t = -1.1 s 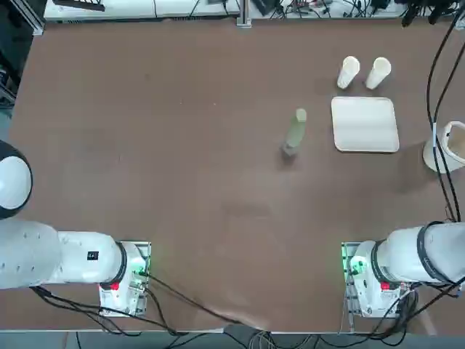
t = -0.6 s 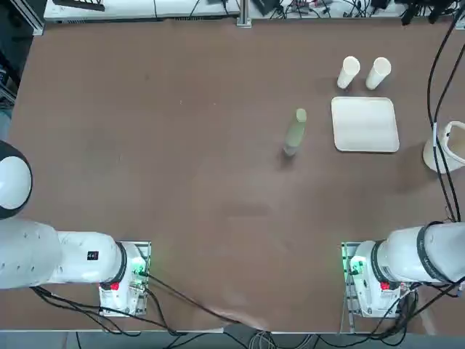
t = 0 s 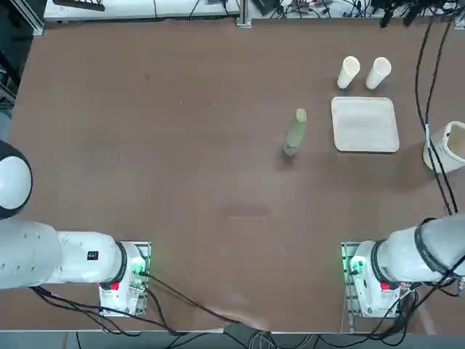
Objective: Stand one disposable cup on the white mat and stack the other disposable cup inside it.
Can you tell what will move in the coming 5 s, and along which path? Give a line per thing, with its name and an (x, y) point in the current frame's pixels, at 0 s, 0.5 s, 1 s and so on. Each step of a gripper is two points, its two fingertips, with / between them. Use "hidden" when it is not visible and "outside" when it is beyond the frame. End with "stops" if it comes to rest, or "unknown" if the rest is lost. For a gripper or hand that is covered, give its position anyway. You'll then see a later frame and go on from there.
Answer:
white disposable cup: (349, 72) (349, 72) (349, 72) (349, 72) (349, 73) (359, 68) (363, 77) (365, 90) (366, 104) stops
right gripper: (383, 27)/(406, 25) (351, 48)/(371, 46) (335, 63)/(351, 60) (337, 71)/(351, 67) (341, 73)/(347, 71) (351, 65)/(357, 62) (356, 74)/(361, 71) (358, 88)/(364, 86) (361, 103)/(366, 100) (362, 92)/(374, 89) (363, 69)/(383, 66)

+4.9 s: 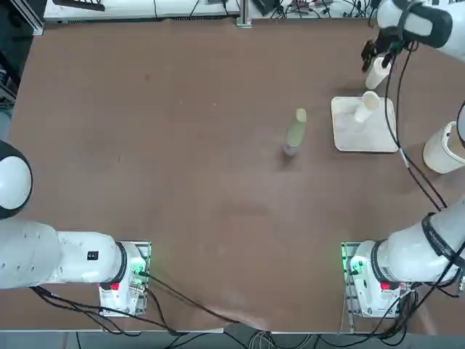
white disposable cup: (379, 73) (379, 73) (379, 73) (379, 73) (380, 71) (384, 71) (391, 75) (390, 81) (384, 87) (381, 91) (374, 98)
right gripper: (364, 71)/(384, 68) (362, 64)/(381, 60) (365, 71)/(384, 67) (368, 73)/(381, 69) (372, 71)/(380, 68) (377, 69)/(383, 66) (383, 71)/(390, 67) (382, 76)/(389, 72) (377, 82)/(384, 78) (375, 85)/(382, 82) (372, 81)/(385, 78)

